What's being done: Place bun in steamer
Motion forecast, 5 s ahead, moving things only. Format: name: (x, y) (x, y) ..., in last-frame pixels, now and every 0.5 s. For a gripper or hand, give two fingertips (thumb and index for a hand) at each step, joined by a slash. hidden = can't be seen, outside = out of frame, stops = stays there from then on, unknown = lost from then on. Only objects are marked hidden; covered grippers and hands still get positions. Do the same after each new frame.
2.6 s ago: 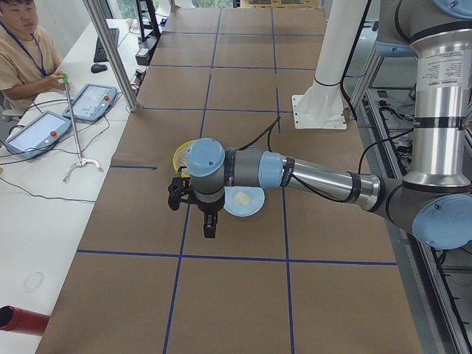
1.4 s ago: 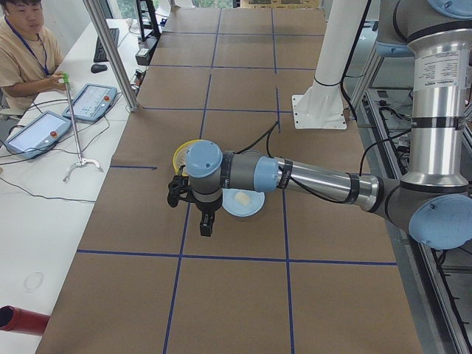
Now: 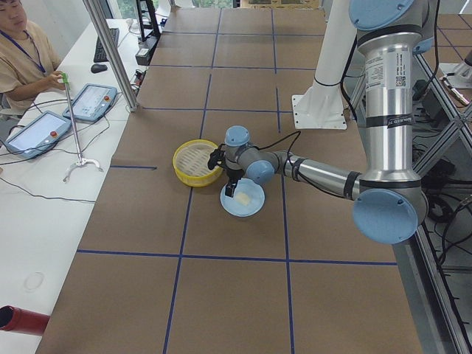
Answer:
cream-colored bun: (243, 198) (243, 198) (243, 198) (243, 198) (243, 198) (243, 198) (243, 197) (241, 192) (233, 176) (216, 165) (200, 155)
black robot gripper: (229, 196)/(232, 190) (232, 200)/(236, 193) (235, 203)/(239, 196) (237, 207)/(242, 198) (237, 207)/(242, 199) (238, 206)/(242, 199) (239, 203)/(242, 198) (238, 198)/(241, 192) (234, 181)/(235, 176) (217, 170)/(219, 166) (201, 159)/(203, 155)
human hand on the left: (60, 73)/(65, 78) (60, 73)/(65, 78) (60, 73)/(65, 78) (60, 73)/(65, 78) (60, 73)/(65, 78) (60, 73)/(64, 77) (53, 63)/(57, 64) (36, 33)/(38, 26) (37, 35)/(39, 29) (41, 53)/(44, 51) (45, 71)/(49, 73)

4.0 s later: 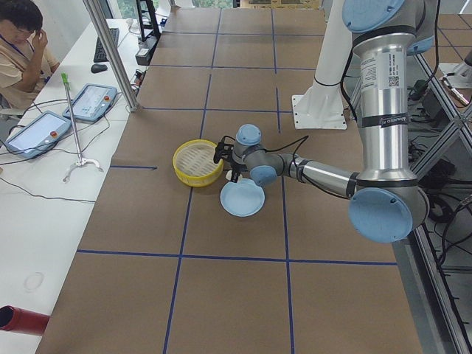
cream-colored bun: (233, 176) (216, 165) (200, 155) (199, 156) (202, 158) stops
black robot gripper: (234, 181)/(235, 176) (217, 170)/(219, 166) (201, 159)/(203, 155) (200, 160)/(203, 156) (203, 163)/(206, 158) (204, 164)/(207, 159) (202, 163)/(205, 158) (200, 162)/(202, 157) (198, 161)/(200, 156) (192, 193)/(195, 187) (187, 225)/(190, 219)
human hand on the left: (37, 35)/(39, 29) (41, 53)/(44, 51) (45, 71)/(49, 73) (53, 74)/(59, 73) (57, 68)/(63, 68) (57, 61)/(63, 63) (53, 62)/(59, 66) (50, 66)/(56, 69) (46, 69)/(52, 72) (46, 66)/(52, 70) (46, 64)/(53, 68)
human hand on the right: (51, 71)/(54, 75) outside outside (55, 68)/(60, 69) (55, 66)/(60, 68) (54, 63)/(60, 67) (53, 64)/(56, 68) (51, 65)/(52, 70) stops

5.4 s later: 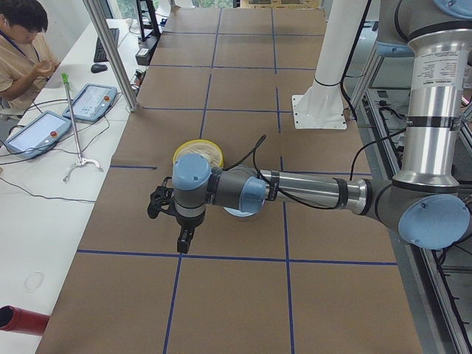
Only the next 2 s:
black robot gripper: (182, 252)/(185, 246) (180, 253)/(183, 247) (178, 254)/(181, 248) (184, 259)/(187, 253) (189, 264)/(192, 257)

